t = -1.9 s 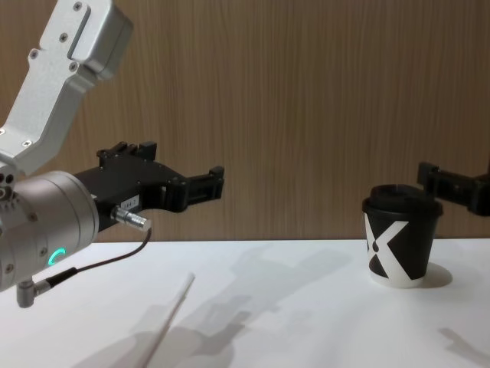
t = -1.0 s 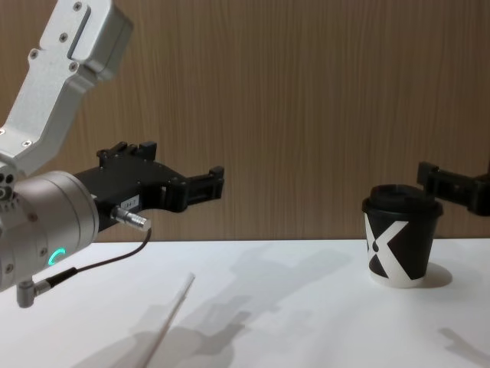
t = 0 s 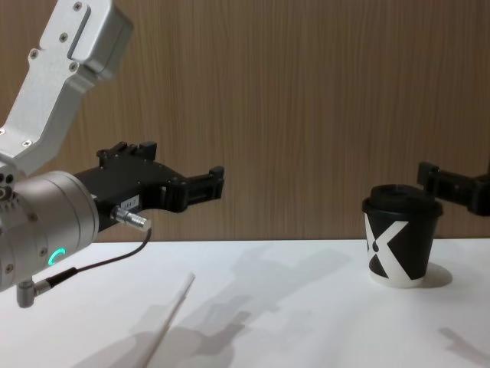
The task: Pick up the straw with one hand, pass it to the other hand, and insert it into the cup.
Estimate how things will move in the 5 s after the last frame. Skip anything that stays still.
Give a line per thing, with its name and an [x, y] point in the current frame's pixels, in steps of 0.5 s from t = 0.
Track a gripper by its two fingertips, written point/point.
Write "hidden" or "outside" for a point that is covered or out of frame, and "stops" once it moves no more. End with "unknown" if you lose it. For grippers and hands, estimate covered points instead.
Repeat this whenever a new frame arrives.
left gripper: [150, 152]/[218, 182] [149, 153]/[217, 182] [133, 176]/[202, 201] [117, 200]/[188, 220] [110, 220]/[182, 236] [106, 239]/[180, 252] [114, 257]/[188, 268] [122, 275]/[196, 284] [123, 289]/[196, 300] [121, 293]/[194, 306] [123, 297]/[196, 309]

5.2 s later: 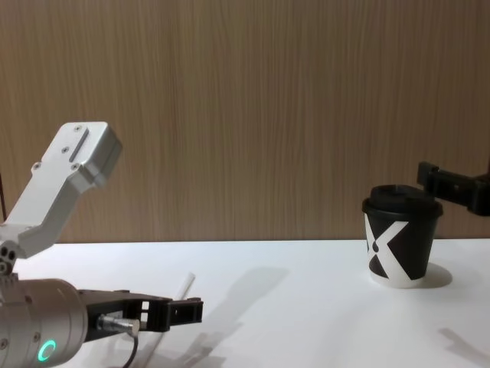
white straw: [165, 322] [165, 322] [165, 322] [165, 322] [165, 322] [165, 322] [165, 322] [169, 322] [173, 323] [177, 323] [180, 323]
left gripper: [124, 301]/[197, 311] [126, 305]/[199, 316] [129, 309]/[201, 322] [130, 312]/[203, 323] [131, 315]/[206, 323] [134, 320]/[209, 328] [134, 324]/[210, 331] [143, 327]/[200, 332] [155, 329]/[187, 333] [162, 330]/[181, 333] [168, 330]/[179, 333]

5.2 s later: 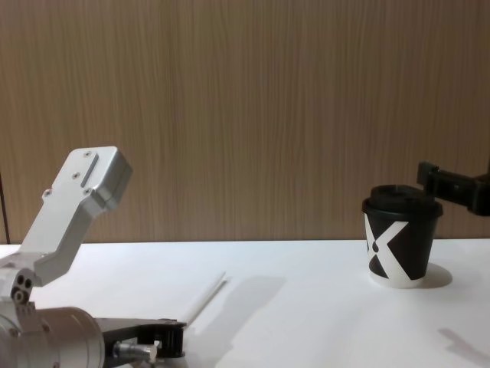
white straw: [181, 323] [193, 293] [209, 222] [241, 132] [289, 71] [298, 62] [307, 53] [315, 46] stops
left gripper: [170, 330]/[178, 333] [184, 299]/[193, 301] [198, 230]/[206, 232] [224, 140]/[232, 143] [267, 78]/[276, 81] [277, 69]/[285, 72] [287, 60]/[295, 63] [296, 52]/[304, 55] stops
right gripper: [423, 175]/[488, 163] [423, 175]/[488, 163] [423, 175]/[488, 163] [423, 175]/[488, 163] [423, 175]/[488, 163] [423, 174]/[488, 163] [422, 173]/[488, 162] [417, 167]/[487, 157] [404, 114]/[473, 108] [401, 75]/[468, 83] [402, 37]/[455, 64]

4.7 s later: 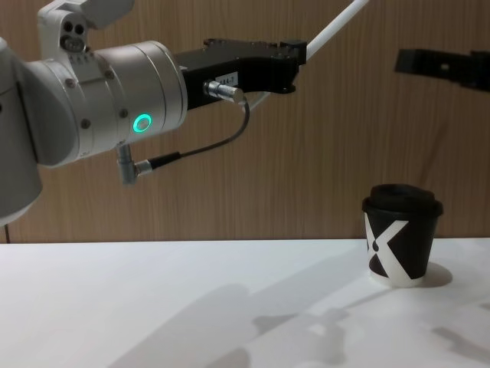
white straw: [315, 45] [315, 45] [315, 45] [315, 45] [315, 45] [315, 45] [315, 45] [315, 45] [316, 46] [317, 50] [320, 58]
left gripper: [296, 51]/[304, 54] [296, 51]/[304, 54] [296, 51]/[304, 54] [296, 51]/[304, 54] [296, 51]/[304, 54] [296, 51]/[304, 54] [296, 51]/[304, 54] [296, 51]/[304, 54] [296, 51]/[304, 54] [292, 50]/[310, 55] [283, 48]/[324, 57]
right gripper: [400, 61]/[466, 75] [403, 21]/[447, 56] [413, 0]/[430, 25] [398, 0]/[403, 17] [377, 0]/[383, 23] [355, 0]/[362, 30] [339, 0]/[346, 33] [332, 3]/[339, 29] [330, 11]/[335, 22] [333, 16]/[336, 22] [333, 17]/[337, 22]

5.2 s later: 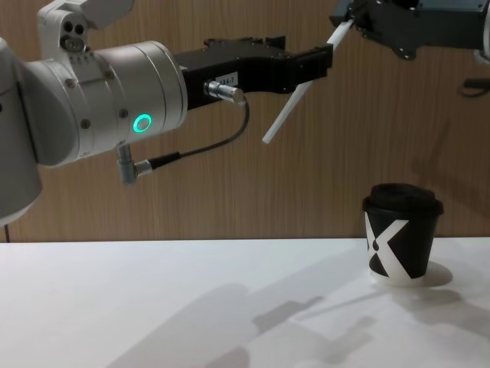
white straw: [321, 61] [332, 63] [352, 63] [386, 60] [413, 61] [424, 70] [426, 81] [425, 89] [423, 95] [421, 98] [421, 139]
left gripper: [279, 47]/[329, 57] [269, 46]/[338, 60] stops
right gripper: [334, 17]/[338, 22] [339, 15]/[344, 20] [352, 11]/[359, 15] [382, 14]/[389, 15] [406, 20]/[413, 19] [415, 32]/[422, 30] [416, 46]/[423, 45] [414, 56]/[421, 55] [411, 65]/[418, 64] [407, 71]/[414, 69] [398, 74]/[418, 70]

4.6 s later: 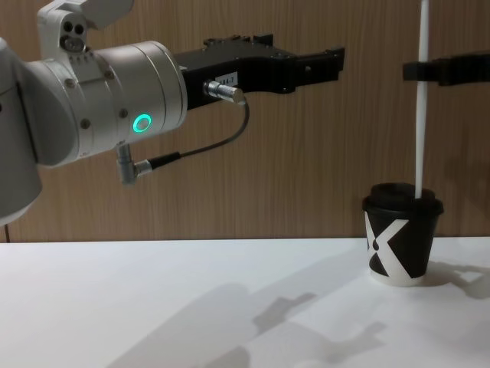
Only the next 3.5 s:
white straw: [421, 99] [421, 149] [420, 189] stops
left gripper: [266, 45]/[340, 61] [266, 45]/[340, 61] [266, 45]/[340, 61] [273, 39]/[346, 55] [275, 31]/[348, 46] [278, 31]/[349, 47] [281, 33]/[351, 51] [283, 35]/[353, 54]
right gripper: [407, 72]/[413, 71] [396, 75]/[419, 70] [387, 78]/[425, 70] [387, 77]/[429, 67] [389, 75]/[433, 61] [386, 73]/[431, 57] [382, 72]/[426, 54] [378, 71]/[423, 51]

